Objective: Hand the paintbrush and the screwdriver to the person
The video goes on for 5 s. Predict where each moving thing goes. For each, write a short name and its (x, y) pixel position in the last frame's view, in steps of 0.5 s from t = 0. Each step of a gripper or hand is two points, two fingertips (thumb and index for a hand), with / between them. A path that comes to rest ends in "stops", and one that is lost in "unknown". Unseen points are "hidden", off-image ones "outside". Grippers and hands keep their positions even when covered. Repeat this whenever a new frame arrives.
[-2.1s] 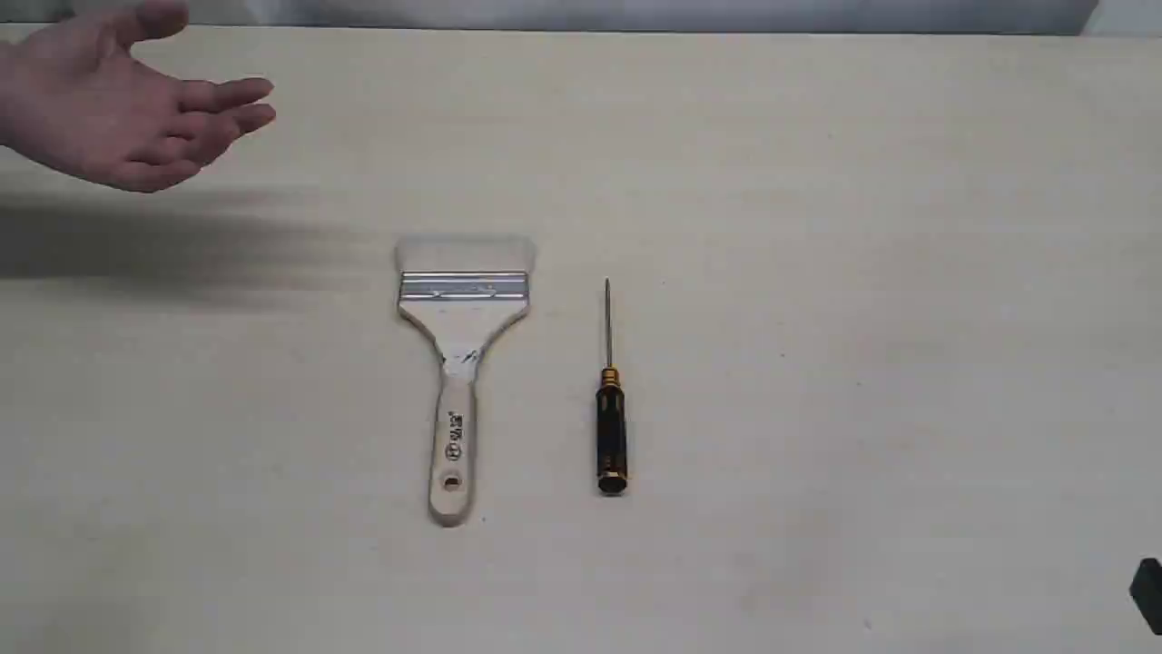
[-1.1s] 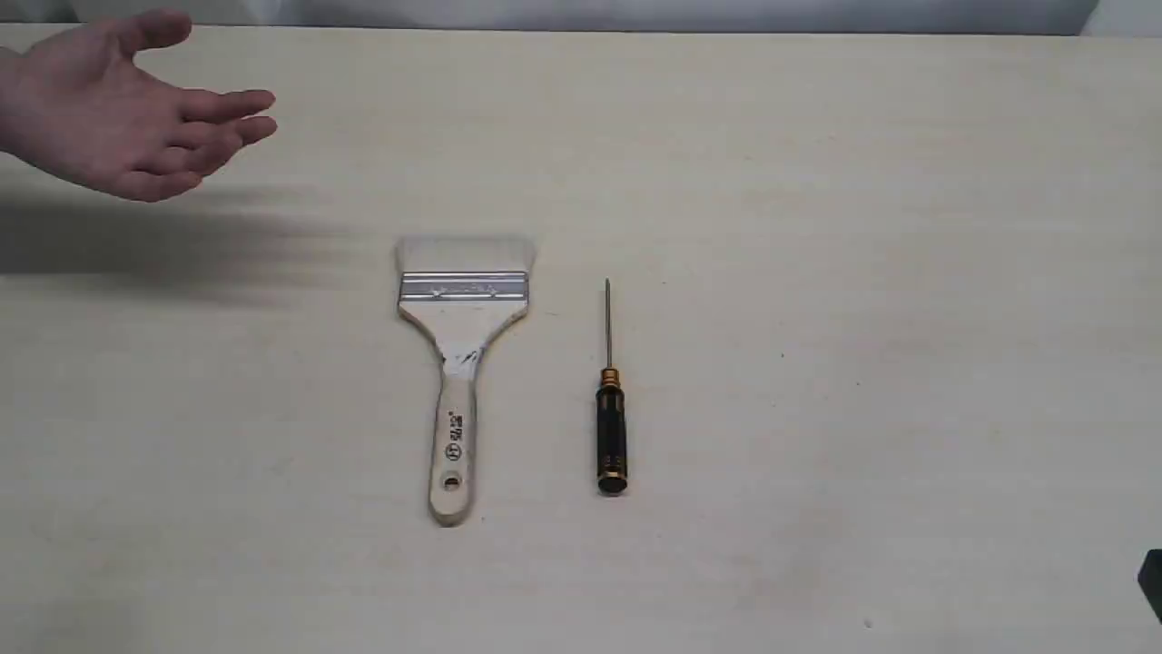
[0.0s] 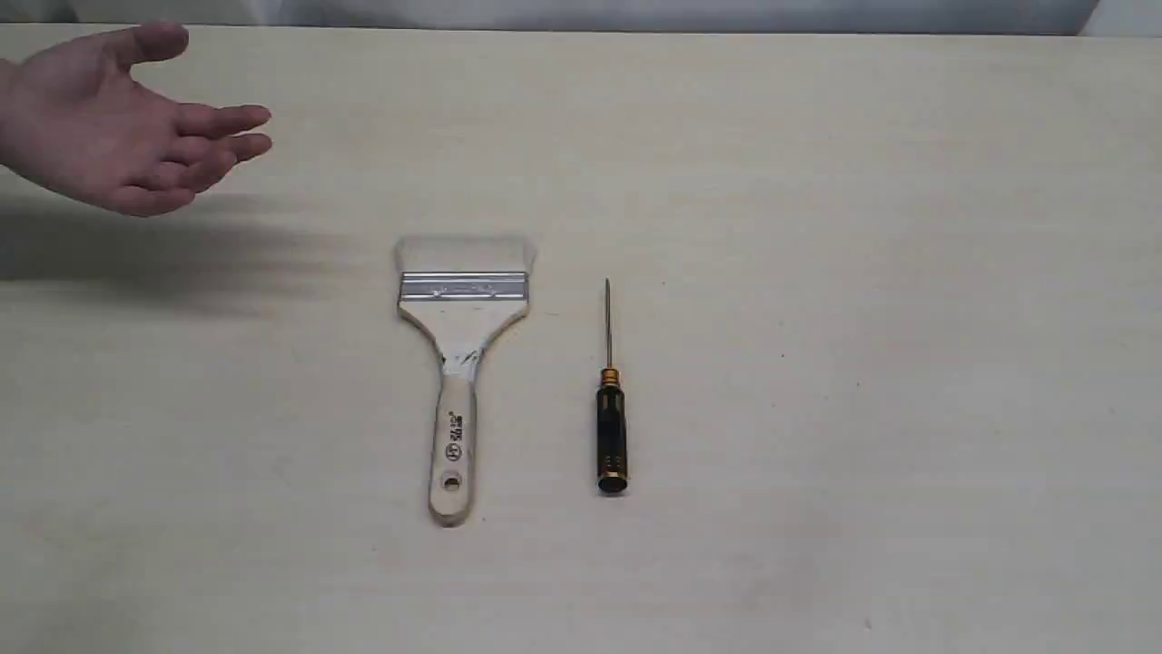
wide paintbrush with wooden handle: (461, 360) (461, 360) (461, 360) (461, 360) (461, 360) (461, 360) (419, 362) stops
black and gold screwdriver: (610, 400) (610, 400) (610, 400) (610, 400) (610, 400) (610, 400) (590, 398) (610, 256) (331, 65) (187, 119) (162, 280)
human hand: (183, 36)/(267, 114) (183, 35)/(267, 111) (187, 44)/(271, 118) (188, 45)/(270, 119) (188, 46)/(269, 121) (189, 47)/(269, 122) (189, 56)/(269, 133) (218, 69)/(300, 149) (273, 78)/(353, 169) (281, 125)/(347, 207) (261, 207)/(305, 263)
robot's right gripper: outside (1136, 33)/outside (745, 240)/(773, 231) (555, 357)/(625, 314) (535, 359)/(617, 318) (560, 462)/(634, 420) (591, 442)/(618, 425) (611, 295)/(641, 275) outside (113, 218)/(177, 190) (146, 188)/(214, 152)

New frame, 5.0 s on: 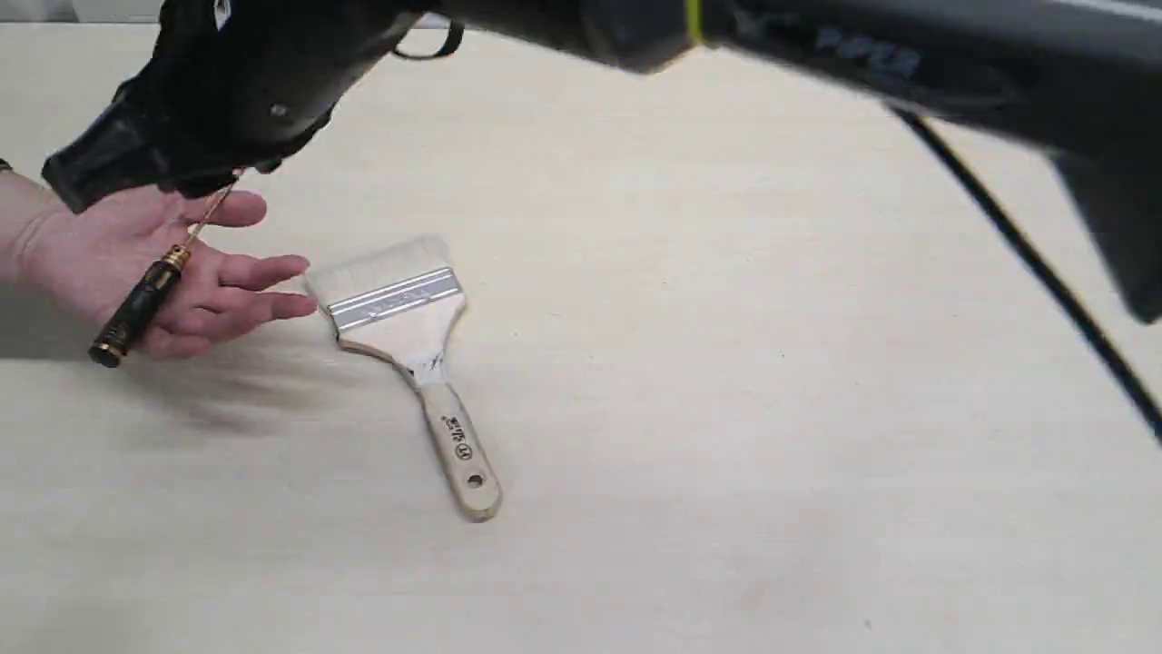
wide paintbrush with wooden handle: (416, 360) (416, 360) (416, 360) (416, 360) (415, 360) (400, 345) (347, 272) (202, 102) (198, 158) hidden hidden
human hand: (261, 207)/(305, 263) outside outside outside (294, 15)/(361, 104) (295, 3)/(365, 81) (291, 8)/(368, 94) (259, 67)/(348, 157) (256, 102)/(342, 190) outside outside
robot's right gripper: (146, 188)/(214, 152) (341, 208)/(406, 167) (348, 354)/(432, 301) (401, 406)/(473, 357) (391, 404)/(463, 358) (409, 402)/(452, 373) (352, 351)/(403, 316) (162, 81)/(232, 54) (189, 217)/(249, 186) (313, 103)/(321, 97) (494, 70)/(503, 64)

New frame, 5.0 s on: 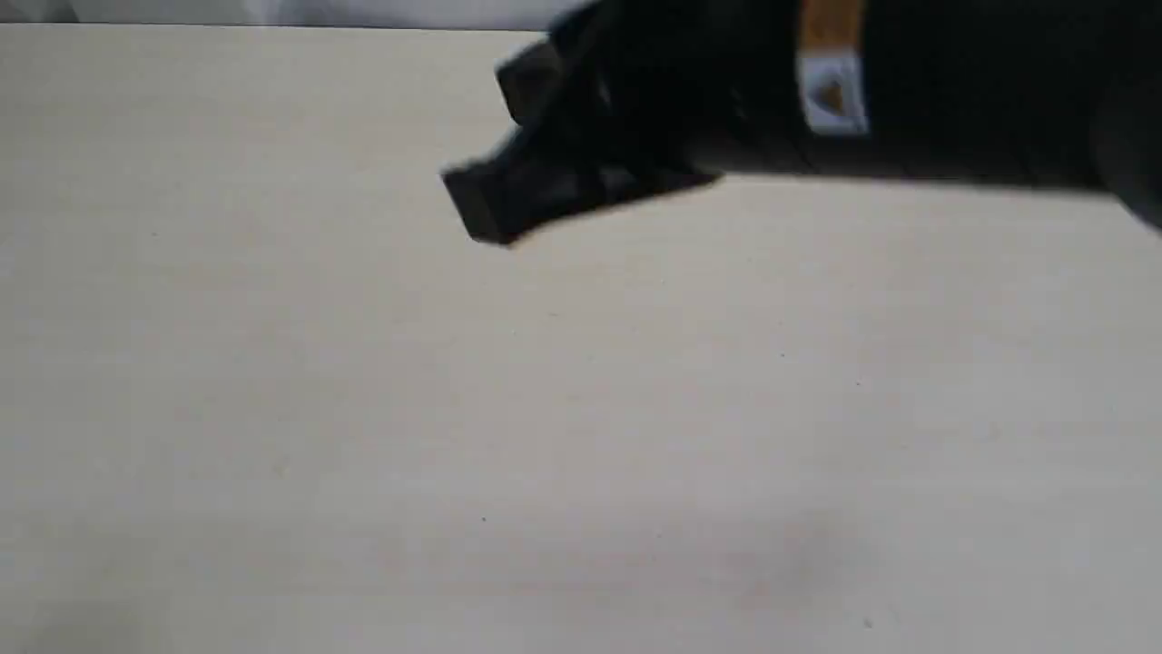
robot's right gripper: (494, 70)/(503, 64) (769, 349)/(777, 344) (870, 368)/(875, 366) (999, 300)/(1006, 297) outside outside outside outside outside outside outside

